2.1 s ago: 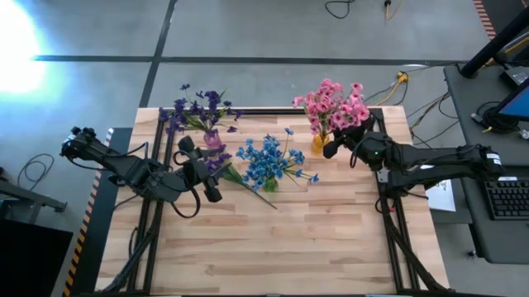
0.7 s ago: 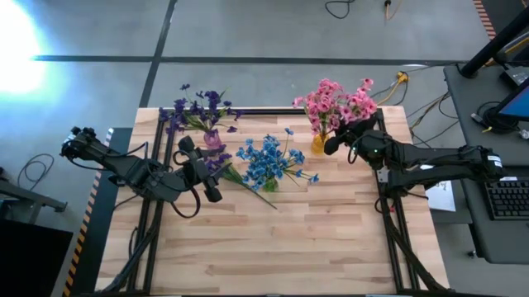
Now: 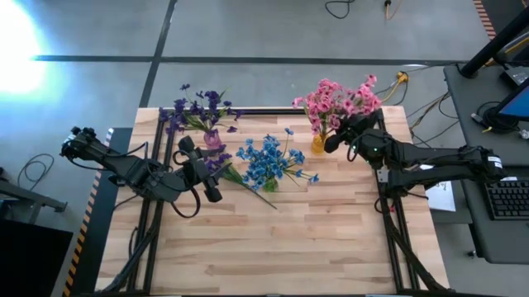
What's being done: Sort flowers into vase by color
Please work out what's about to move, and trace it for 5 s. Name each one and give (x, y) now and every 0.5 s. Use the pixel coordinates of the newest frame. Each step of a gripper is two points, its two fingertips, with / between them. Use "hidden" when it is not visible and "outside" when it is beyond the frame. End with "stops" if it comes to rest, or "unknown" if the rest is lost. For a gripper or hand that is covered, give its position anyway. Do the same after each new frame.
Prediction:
pink flower bunch: (357, 106) (351, 108) (346, 109) (342, 109) (342, 106) (342, 107) (338, 107) (336, 106) (338, 106) (342, 106) (343, 106)
robot's right gripper: (330, 117)/(330, 117) (328, 118)/(328, 118) (327, 119)/(327, 119) (325, 123)/(325, 123) (325, 121)/(325, 121) (324, 122)/(326, 121) (322, 123)/(329, 119) (323, 120)/(328, 117) (325, 119)/(325, 119) stops

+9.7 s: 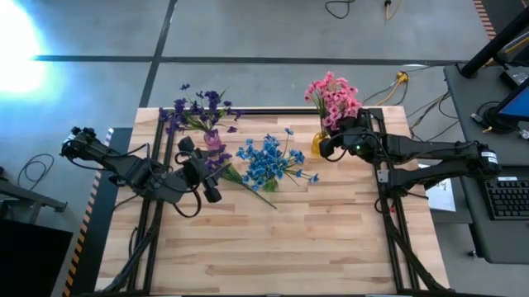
pink flower bunch: (340, 107) (340, 107) (339, 108) (339, 109) (340, 108) (341, 106) (339, 108) (335, 110) (329, 113) (328, 115) (327, 116)
robot's left gripper: (224, 151)/(230, 163) (229, 160)/(234, 173) stops
robot's right gripper: (325, 127)/(325, 127) (326, 126)/(326, 126) (325, 126)/(325, 126) (327, 126)/(327, 126) (327, 125)/(328, 125) (327, 125)/(328, 125) (327, 126)/(327, 126) (323, 129)/(323, 129) (321, 132)/(321, 131) (322, 129)/(323, 129) (316, 138)/(324, 131)

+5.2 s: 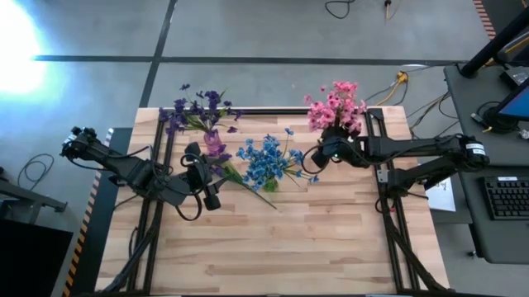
purple flower bunch: (229, 172) (229, 172) (229, 172) (229, 172) (229, 172) (229, 172) (229, 172) (229, 172) (229, 173) (229, 176) (230, 185)
robot's left gripper: (228, 161)/(233, 174) (228, 161)/(233, 174) (228, 161)/(233, 174) (227, 162)/(232, 175) (224, 183)/(225, 196) (233, 191)/(234, 203) (233, 187)/(234, 198) (237, 182)/(239, 193) (245, 183)/(246, 193) (245, 185)/(246, 194) (247, 196)/(248, 204)
robot's right gripper: (318, 140)/(326, 132) (319, 142)/(327, 134) (320, 146)/(328, 138) (317, 153)/(324, 144) (316, 162)/(322, 153) (315, 168)/(321, 158) (315, 169)/(321, 159) (316, 170)/(321, 160) (317, 172)/(321, 162) (319, 176)/(324, 166) (321, 184)/(325, 175)

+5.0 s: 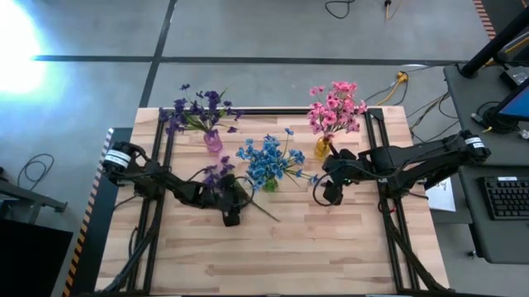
purple flower bunch: (230, 185) (232, 190) (232, 191) (232, 191) (232, 191) (236, 198) (245, 216) (249, 223) (249, 223) (250, 222) (257, 225)
robot's left gripper: (247, 196)/(248, 204) (253, 208)/(253, 217) (239, 222)/(240, 232) (234, 236)/(235, 246) (229, 244)/(232, 255) (230, 246)/(233, 257) (230, 244)/(233, 255) (230, 242)/(233, 253) stops
robot's right gripper: (321, 184)/(325, 175) (324, 200)/(327, 190) (302, 217)/(303, 205) (277, 220)/(280, 209) (263, 223)/(266, 212) (262, 221)/(264, 215) (291, 232)/(291, 230) (280, 242)/(280, 229) (264, 234)/(266, 218) (265, 230)/(266, 224) (276, 235)/(276, 234)

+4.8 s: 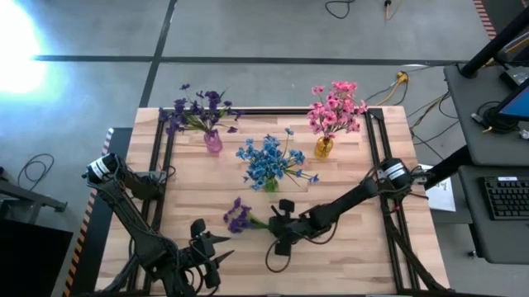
purple flower bunch: (252, 220) (263, 231) (266, 239) (269, 240) (272, 251) (274, 258) (275, 259) (275, 262) (278, 259) (281, 255) (281, 250)
robot's left gripper: (231, 239)/(234, 250) (231, 240)/(234, 251) (232, 239)/(235, 250) (253, 235)/(257, 246) (289, 243)/(291, 255) (303, 250)/(304, 263) (301, 245)/(301, 246) (291, 243)/(291, 243) (279, 237)/(279, 237) stops
robot's right gripper: (269, 228)/(269, 228) (287, 243)/(287, 242) (291, 241)/(291, 240) (297, 242)/(297, 241) (288, 258)/(288, 257) (288, 260)/(288, 258) (288, 260)/(288, 259) (285, 256)/(285, 247) (286, 251)/(286, 232) (272, 253)/(272, 234) (273, 245)/(273, 241)

